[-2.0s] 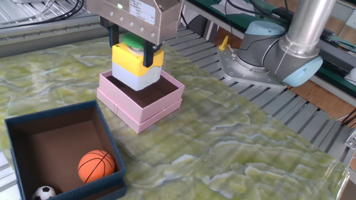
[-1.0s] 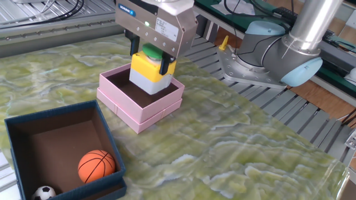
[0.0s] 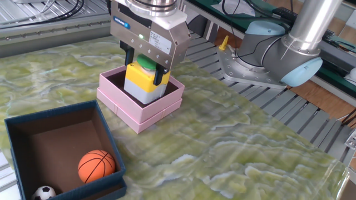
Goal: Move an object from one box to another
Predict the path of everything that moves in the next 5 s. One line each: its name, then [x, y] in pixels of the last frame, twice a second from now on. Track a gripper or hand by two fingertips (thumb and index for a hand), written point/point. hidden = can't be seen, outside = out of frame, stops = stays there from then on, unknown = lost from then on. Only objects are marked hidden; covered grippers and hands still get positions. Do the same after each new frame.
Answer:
yellow and grey switch with green button: [146, 79] [145, 83] [146, 85] [145, 88] [145, 90] [144, 92] [143, 94] [142, 95] [142, 96] stops
robot gripper: [128, 65]/[156, 84] [127, 68]/[156, 87] [128, 71]/[156, 90] [128, 74]/[155, 92] [127, 76]/[154, 95] [126, 78]/[153, 97] [126, 81]/[151, 99] [125, 82]/[150, 101] [124, 83]/[149, 102] stops

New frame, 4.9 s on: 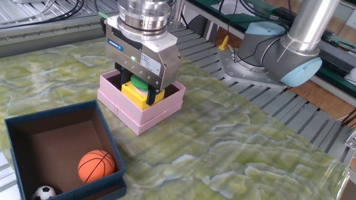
robot gripper: [125, 85]/[150, 104] [123, 85]/[154, 106] [121, 86]/[159, 108] [119, 84]/[157, 107] [113, 77]/[150, 101] [97, 80]/[134, 106] [82, 82]/[118, 112] [65, 83]/[107, 114] [39, 76]/[80, 111] [25, 73]/[72, 109] [26, 72]/[79, 108]

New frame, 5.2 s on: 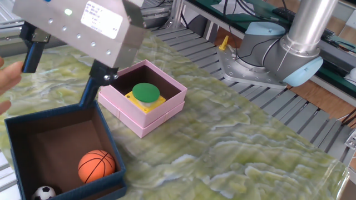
robot gripper: [28, 72]/[84, 107] [43, 75]/[103, 108] [45, 70]/[95, 102] [51, 67]/[86, 89] [63, 67]/[100, 88] [74, 66]/[114, 87] [75, 67]/[110, 87] [76, 65]/[98, 81] [81, 66]/[93, 75] [90, 69]/[98, 74] [95, 66]/[111, 76]
human hand: [0, 136]/[2, 61] [0, 135]/[22, 65] [10, 139]/[24, 64] [47, 123]/[24, 62] outside outside outside outside outside outside outside

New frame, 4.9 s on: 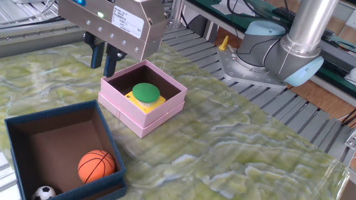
robot gripper: [95, 67]/[108, 76] [94, 69]/[119, 83] [85, 94]/[113, 109] [66, 117]/[100, 135] [48, 139]/[88, 161] [56, 142]/[95, 163] [65, 146]/[103, 165] [71, 148]/[108, 167] [72, 152]/[110, 170] [69, 154]/[107, 174] [69, 158]/[108, 177]

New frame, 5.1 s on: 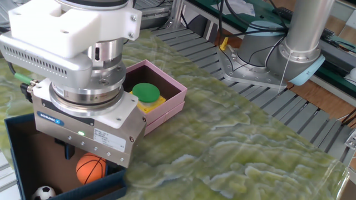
small orange basketball: [94, 169] [94, 171] [93, 172] [90, 172] [88, 172] [85, 168] [80, 157] [81, 138] [94, 106] [106, 79] [120, 69]
robot gripper: [69, 158]/[108, 178] [69, 162]/[110, 181] [70, 163]/[109, 181] [72, 162]/[108, 180] [73, 162]/[106, 179] [71, 159]/[104, 175] [66, 146]/[101, 164] [66, 128]/[102, 144] [78, 97]/[114, 112] [90, 70]/[126, 84] [104, 61]/[136, 72]

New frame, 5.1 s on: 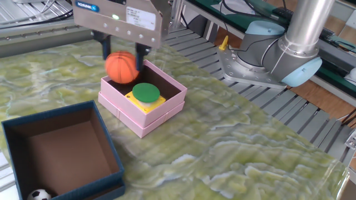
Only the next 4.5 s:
small orange basketball: [122, 67] [135, 49] [137, 52] [140, 54] [137, 58] [132, 69] [127, 85] [124, 91] [122, 92] [121, 93]
robot gripper: [106, 59]/[139, 70] [120, 42]/[150, 51] [123, 46]/[151, 54] [126, 49]/[153, 57] [123, 53]/[151, 60] [120, 57]/[149, 64] [119, 59]/[153, 67] [116, 58]/[157, 67] [109, 57]/[146, 68] [93, 58]/[120, 72]

